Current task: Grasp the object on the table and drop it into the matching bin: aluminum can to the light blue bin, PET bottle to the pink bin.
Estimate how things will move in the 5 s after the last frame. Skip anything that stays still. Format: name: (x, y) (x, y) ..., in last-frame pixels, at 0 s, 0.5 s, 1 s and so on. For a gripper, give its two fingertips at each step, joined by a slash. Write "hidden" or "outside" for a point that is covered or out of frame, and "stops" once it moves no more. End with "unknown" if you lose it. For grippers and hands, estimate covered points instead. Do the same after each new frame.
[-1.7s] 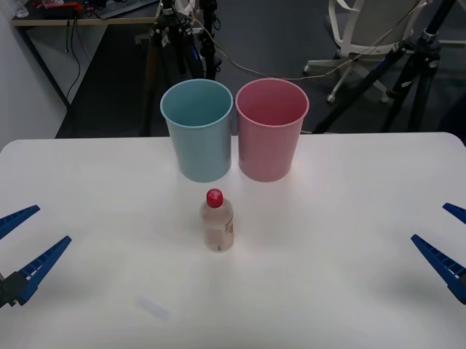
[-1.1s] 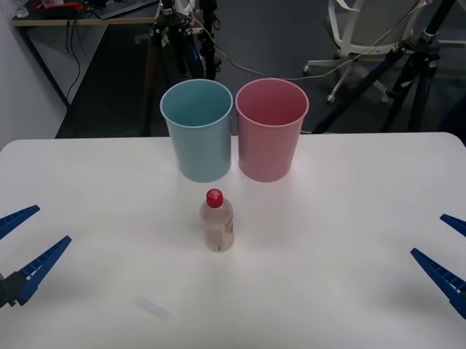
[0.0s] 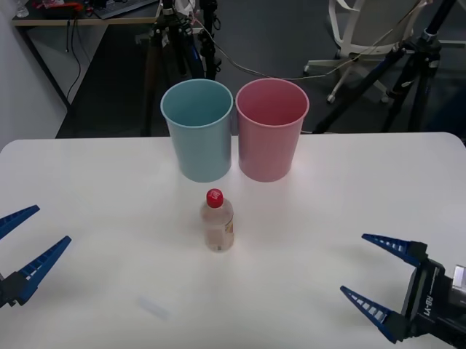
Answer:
clear PET bottle with red cap: (217, 222) (217, 222) (217, 222) (217, 222) (218, 222) (218, 222) (218, 222) (216, 222) (218, 223) (239, 224) (281, 222)
robot's right gripper: (349, 285)/(369, 237) (297, 285)/(312, 235) (262, 271)/(277, 226) (236, 254)/(254, 213) (219, 246)/(239, 208) (201, 242)/(223, 204) (194, 235)/(217, 198) (198, 225)/(210, 207) (201, 221)/(207, 213) (219, 226)/(224, 217) (259, 224)/(265, 216)

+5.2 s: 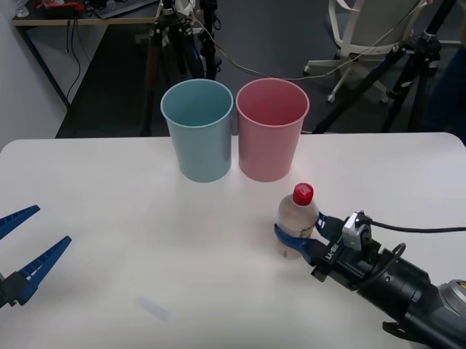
clear PET bottle with red cap: (297, 222) (344, 217) (378, 215) (399, 163) (408, 98) (373, 58) (326, 33) (295, 31) (279, 38) (275, 59) (274, 141)
robot's right gripper: (279, 218)/(286, 210) (328, 211)/(335, 204) (361, 208)/(369, 202) (380, 163)/(388, 157) (389, 95)/(399, 90) (355, 54)/(364, 49) (309, 31)/(318, 27) (280, 25)/(289, 22) (265, 32)/(273, 29) (256, 36)/(277, 27) (246, 40)/(285, 22)

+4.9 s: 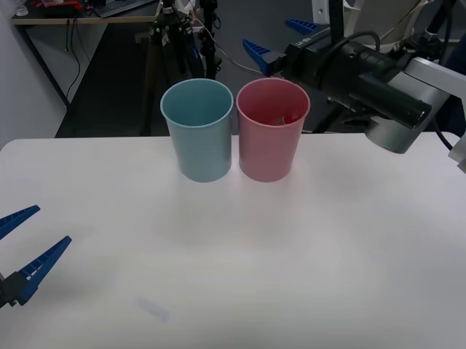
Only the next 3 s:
robot's right gripper: (246, 40)/(285, 23) (247, 39)/(285, 21) (268, 37)/(308, 19) (304, 53)/(346, 32) (338, 77)/(382, 55) (353, 129)/(394, 103) (353, 181)/(393, 153)

